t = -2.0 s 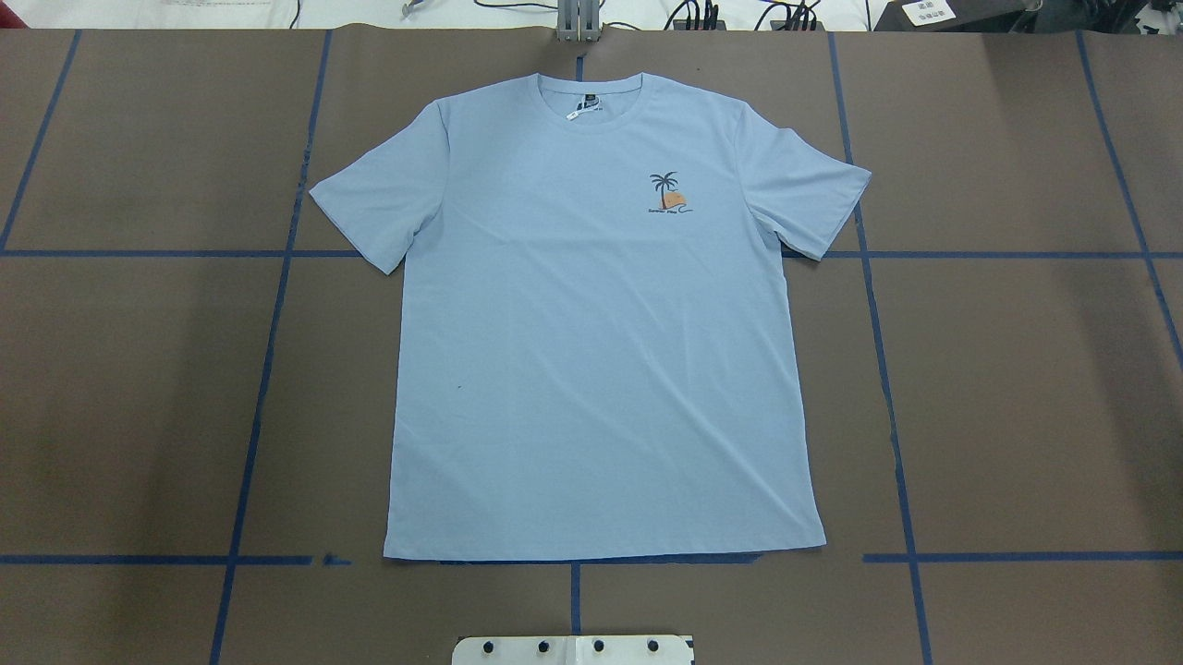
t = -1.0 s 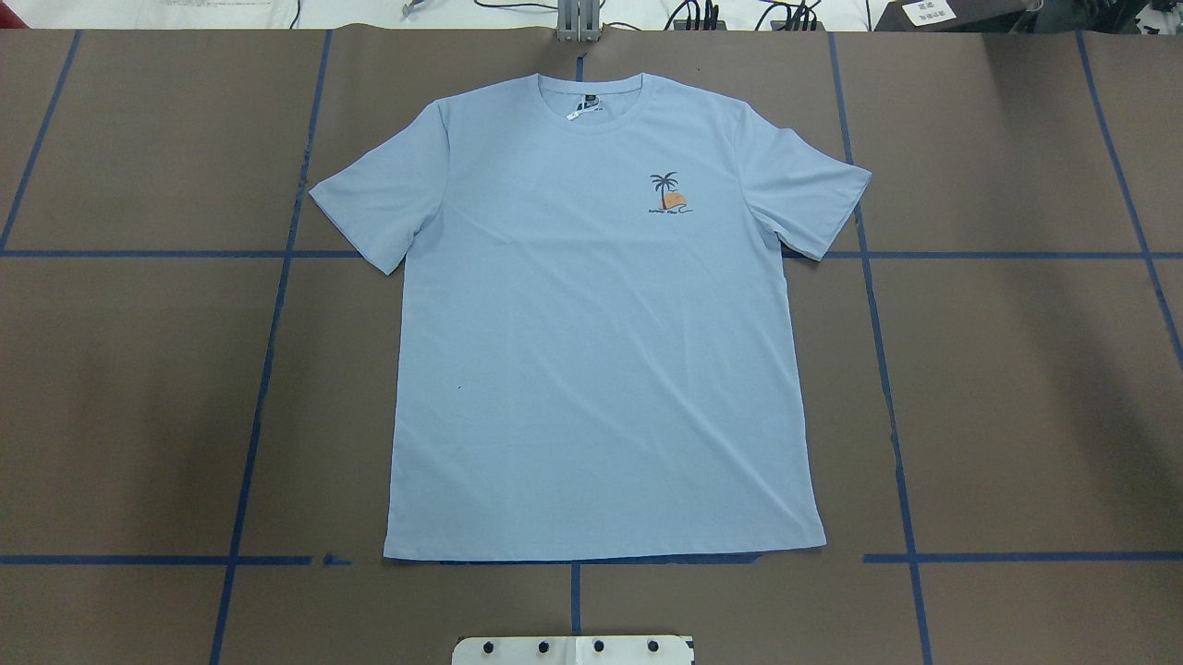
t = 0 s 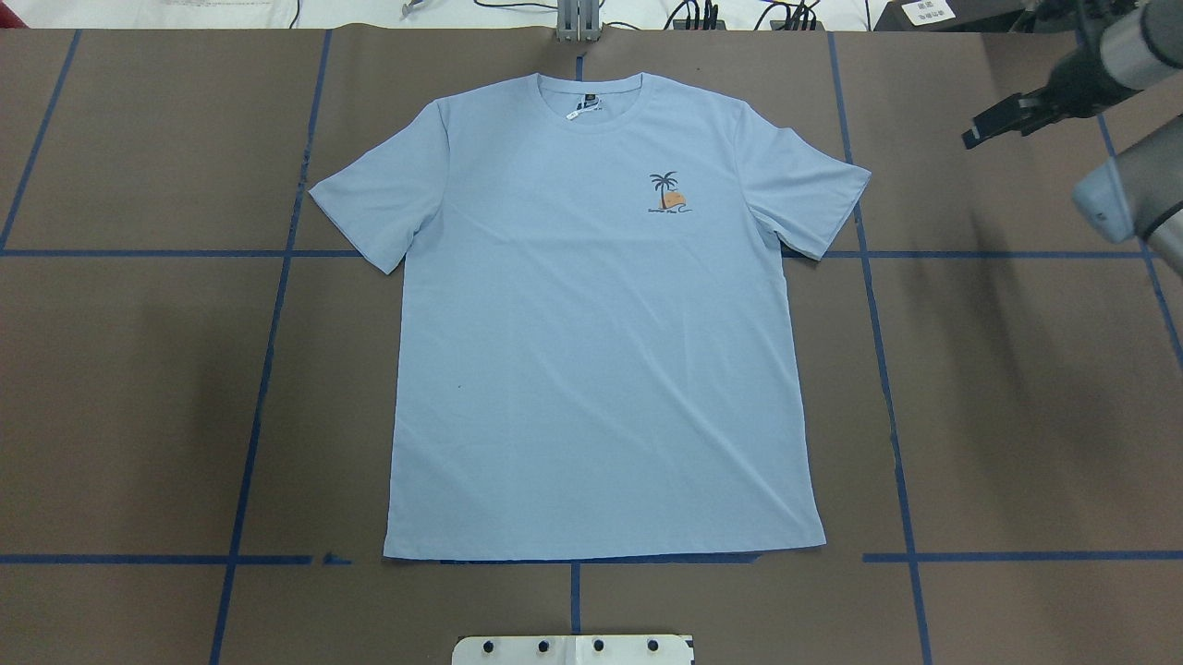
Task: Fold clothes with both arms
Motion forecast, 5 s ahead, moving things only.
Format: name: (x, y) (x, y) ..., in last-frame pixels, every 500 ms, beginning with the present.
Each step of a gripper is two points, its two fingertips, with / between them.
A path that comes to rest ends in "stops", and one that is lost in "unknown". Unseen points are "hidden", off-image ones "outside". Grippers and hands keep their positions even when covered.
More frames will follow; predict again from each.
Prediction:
robot's left gripper: outside outside outside outside outside outside outside outside outside outside outside/(65, 92)
robot's right gripper: (899, 152)/(952, 140) (829, 165)/(883, 154) (833, 172)/(883, 163) (836, 181)/(879, 173) (839, 186)/(865, 181) (839, 179)/(840, 179) (813, 161)/(814, 161) (725, 157)/(725, 157) (676, 157)/(677, 157) (661, 157)/(675, 153) (640, 153)/(698, 143)

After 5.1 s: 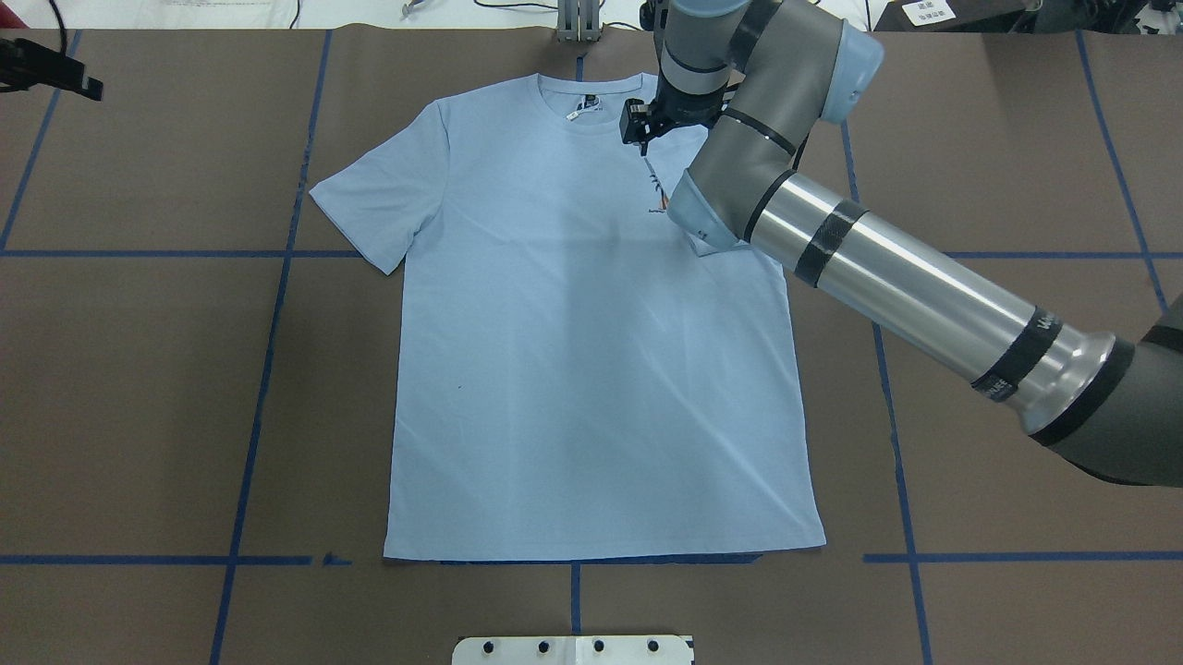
robot's left gripper: (29, 83)/(95, 93) (193, 133)/(258, 133) (275, 179)/(336, 175) (292, 190)/(350, 187) (298, 191)/(351, 189) (305, 192)/(348, 190) (329, 190)/(337, 190) (371, 179)/(372, 179) (471, 142)/(472, 142) (517, 159)/(531, 156) (505, 156)/(564, 142)
robot's right gripper: (644, 151)/(706, 142) (705, 136)/(774, 133) (726, 123)/(797, 122) (726, 123)/(797, 123) (726, 125)/(797, 124) (727, 126)/(797, 126) (728, 128)/(799, 127) (735, 134)/(804, 134) (737, 134)/(805, 134) (753, 143)/(820, 143) (751, 147)/(818, 147)

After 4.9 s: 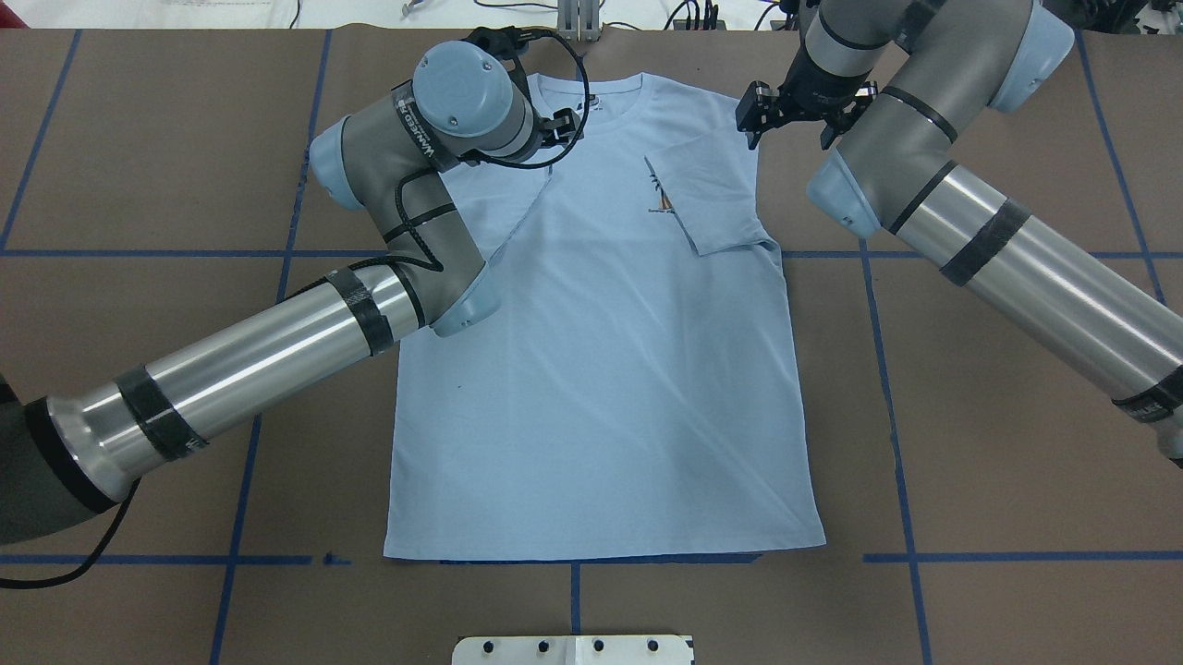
robot's left gripper: (505, 157)/(560, 144) (462, 197)/(525, 183) (368, 243)/(437, 232) (337, 264)/(409, 254) (339, 267)/(411, 258) (339, 267)/(412, 257) (340, 267)/(412, 257) (340, 267)/(412, 257) (340, 266)/(412, 257) (333, 314)/(404, 304) (361, 477)/(432, 459)
robot's right gripper: (752, 146)/(819, 146) (748, 207)/(815, 211) (753, 382)/(824, 391) (759, 504)/(831, 514) (771, 525)/(842, 535) (782, 535)/(833, 542) (789, 537)/(831, 543) (795, 540)/(831, 545) (811, 543)/(813, 543) (801, 537)/(803, 537) (793, 521)/(794, 521)

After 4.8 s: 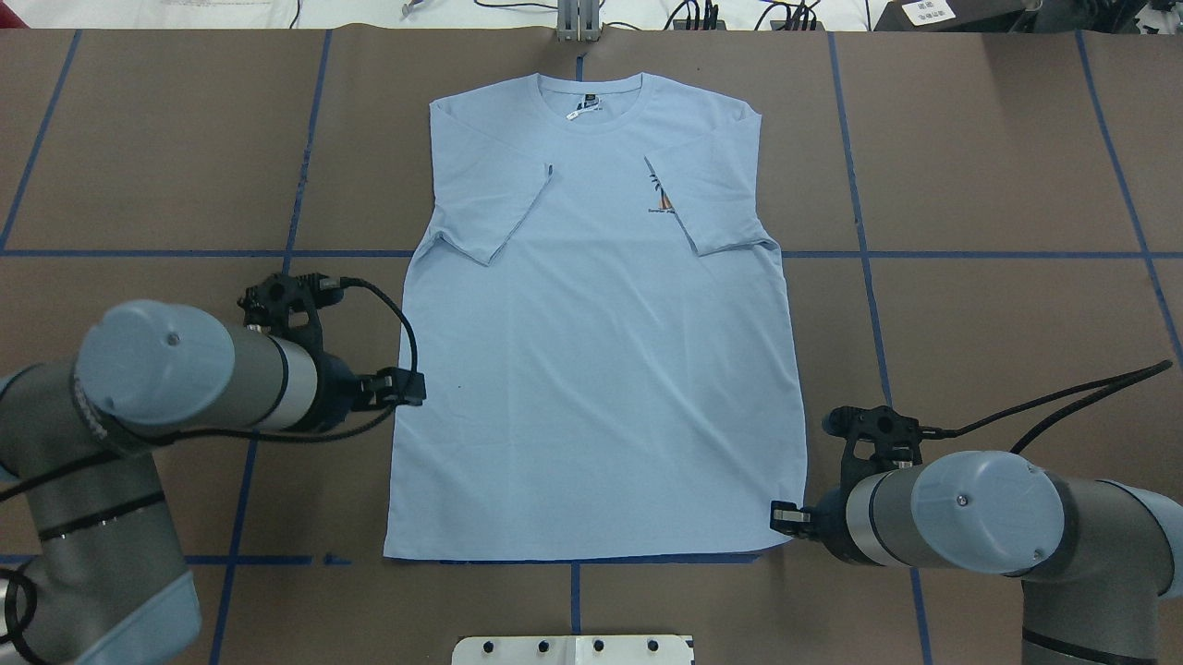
light blue t-shirt: (597, 327) (597, 327) (597, 327) (597, 326) (597, 325) (597, 325) (594, 341) (589, 373) (593, 408) (600, 430) (594, 391)
robot's left gripper: (347, 409)/(418, 395) (365, 536)/(437, 511) (362, 557)/(433, 531) (363, 559)/(429, 536) (374, 558)/(422, 540) (387, 554)/(412, 545) (399, 549)/(401, 549) (381, 583)/(383, 583) (364, 658)/(366, 658) outside (375, 565)/(377, 564)
robot's right gripper: (795, 529)/(796, 529) (792, 515)/(794, 516) (794, 508)/(796, 509) (797, 504)/(798, 505) (798, 502)/(800, 502) (802, 499)/(804, 499) (806, 496)/(807, 496) (829, 521)/(831, 522) (869, 602)/(871, 602) (873, 638)/(875, 638) (817, 491)/(818, 491)

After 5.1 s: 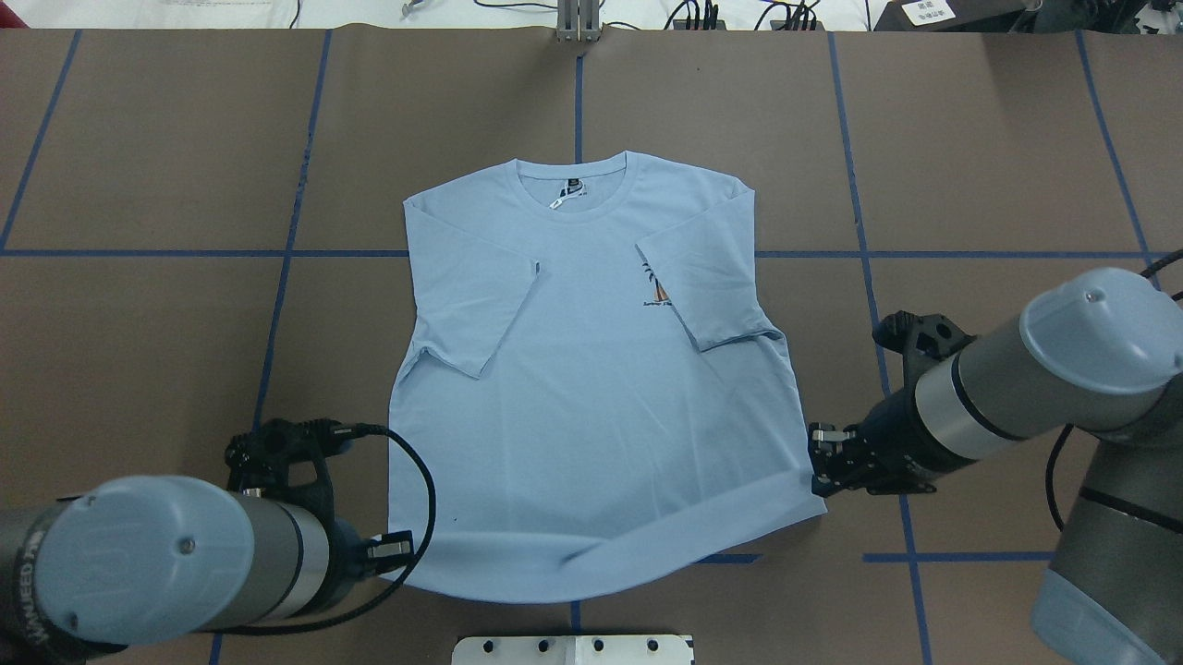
light blue t-shirt: (593, 382) (590, 344) (586, 315) (582, 297) (584, 289) (586, 282) stops
robot's left gripper: (372, 545)/(374, 545) (370, 413)/(372, 412) (363, 305)/(365, 305) (373, 243)/(374, 242) (376, 220)/(377, 219) (389, 208)/(390, 207) (387, 195)/(389, 195) (393, 190)/(394, 189) (386, 189)/(413, 183) (372, 189)/(436, 173) (380, 189)/(445, 170)
robot's right gripper: (810, 468)/(811, 469) (786, 325)/(787, 325) (775, 234)/(776, 235) (750, 172)/(751, 173) (754, 164)/(755, 164) (752, 156)/(753, 156) (750, 149)/(751, 150) (745, 148)/(745, 149) (734, 150)/(746, 154) (725, 159)/(774, 176) (740, 261)/(800, 276)

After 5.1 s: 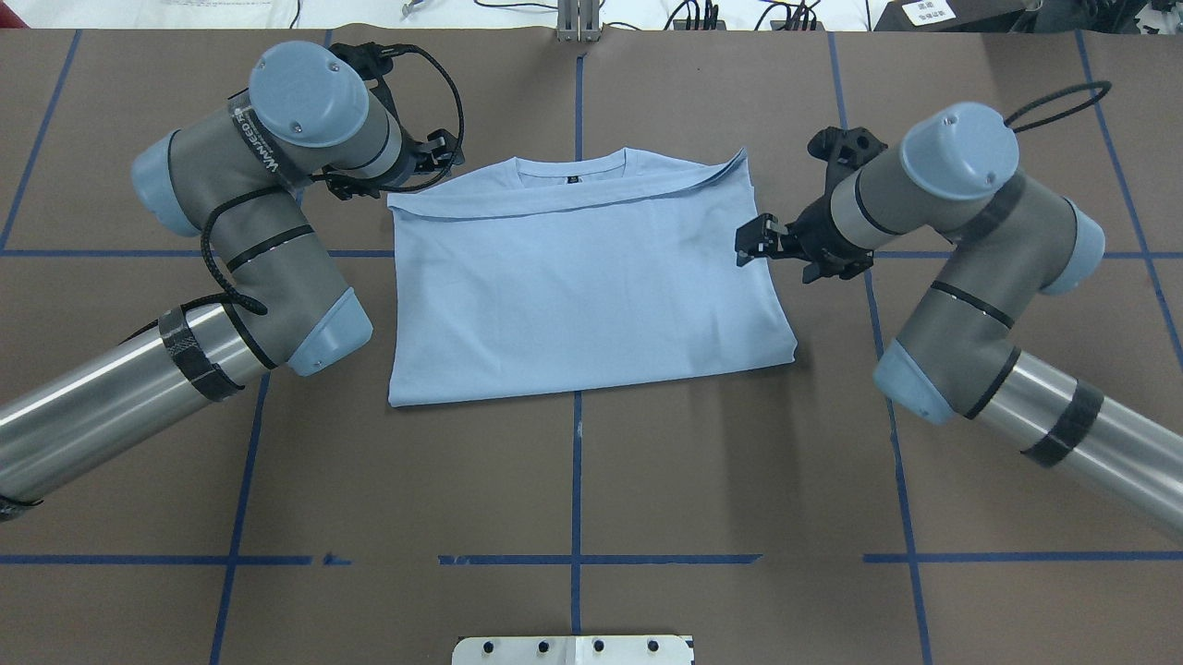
light blue t-shirt: (586, 279) (586, 279) (586, 279) (593, 287) (653, 362) (681, 428) (695, 462) stops
robot's left gripper: (380, 190)/(445, 170) (381, 192)/(446, 172) (381, 192)/(447, 172) (384, 190)/(450, 170) (381, 189)/(447, 169) (377, 191)/(443, 171) (400, 239)/(466, 218) (433, 376)/(492, 341) (442, 427)/(491, 393) (441, 445)/(487, 414) (445, 450)/(486, 424)
robot's right gripper: (744, 274)/(804, 288) (753, 318)/(812, 330) (760, 332)/(796, 339) (787, 365)/(788, 365) (829, 518)/(829, 518) outside (751, 616)/(809, 613) (723, 457)/(791, 463) (710, 418)/(778, 426) stops

